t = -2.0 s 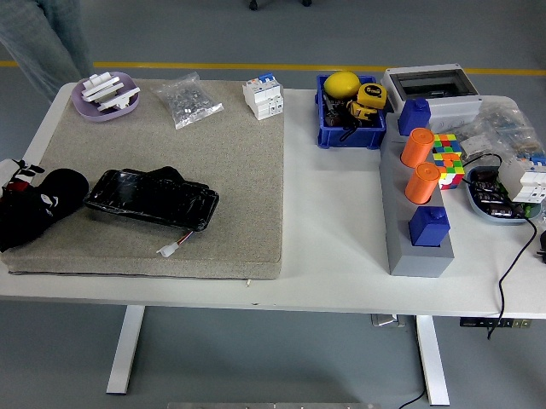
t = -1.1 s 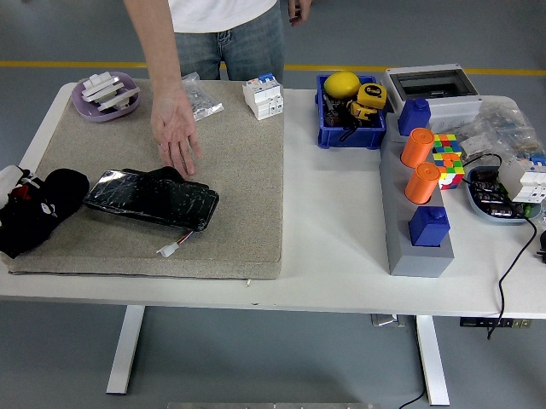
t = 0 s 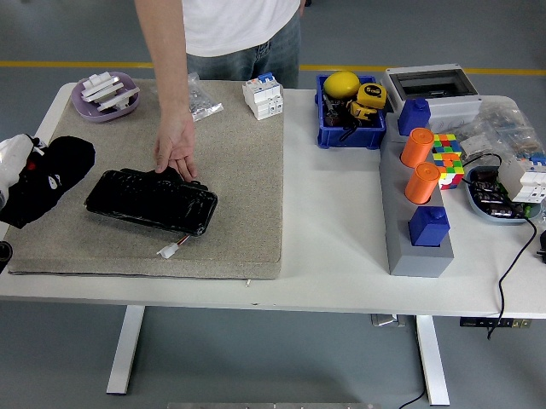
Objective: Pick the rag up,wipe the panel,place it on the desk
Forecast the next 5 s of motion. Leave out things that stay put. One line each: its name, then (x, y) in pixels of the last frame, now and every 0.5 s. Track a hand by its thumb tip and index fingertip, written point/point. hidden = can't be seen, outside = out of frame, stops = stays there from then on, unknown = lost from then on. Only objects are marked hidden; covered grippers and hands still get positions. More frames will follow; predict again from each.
black and red rag: (47, 180) (74, 185) (117, 192) (167, 205) (195, 213) (176, 206) (143, 198) (103, 192) (82, 190) (90, 188) (137, 197)
white and black robot hand: (61, 182)/(48, 150) (88, 189)/(78, 157) (128, 197)/(122, 163) (175, 213)/(176, 176) (203, 221)/(206, 183) (185, 214)/(186, 175) (154, 205)/(150, 168) (115, 198)/(107, 164) (94, 196)/(85, 161) (102, 194)/(94, 159) (148, 204)/(142, 169)

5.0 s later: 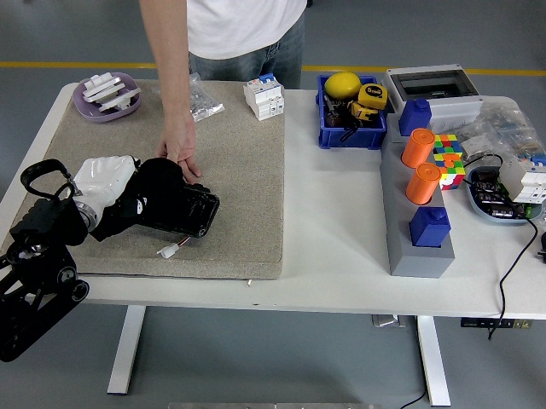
black and red rag: (137, 197) (180, 213) (190, 215) (173, 210) (127, 199) (88, 191) (58, 191) (48, 194) (47, 205) (43, 209) (42, 208)
white and black robot hand: (148, 204)/(142, 169) (189, 222)/(188, 183) (199, 225)/(198, 186) (182, 219)/(178, 181) (139, 206)/(130, 171) (99, 197)/(89, 163) (71, 197)/(58, 162) (61, 199)/(47, 164) (61, 208)/(48, 174) (57, 213)/(46, 177) (57, 215)/(48, 173)
human hand on the left: (167, 174)/(186, 181) (167, 176)/(187, 181) (166, 174)/(186, 181) (165, 174)/(185, 182) (164, 174)/(185, 183) (164, 173)/(185, 182) (165, 173)/(185, 181) (165, 173)/(185, 181) (166, 170)/(185, 180) (163, 130)/(175, 143) (142, 3)/(128, 5)
human hand on the right: outside outside outside outside outside outside outside outside outside (295, 17)/(297, 24) (220, 48)/(227, 56)

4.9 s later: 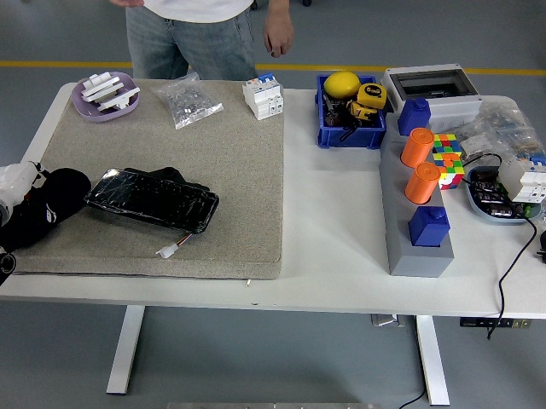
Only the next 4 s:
white and black robot hand: (57, 216)/(49, 175) (55, 208)/(47, 164) (60, 180)/(46, 138) (62, 141)/(34, 111) (58, 132)/(31, 107) (54, 127)/(28, 104) (53, 129)/(27, 108) (53, 130)/(28, 110) (56, 134)/(30, 114)
human hand on the right: (268, 50)/(276, 57) (75, 42)/(83, 52) outside outside outside outside outside outside outside

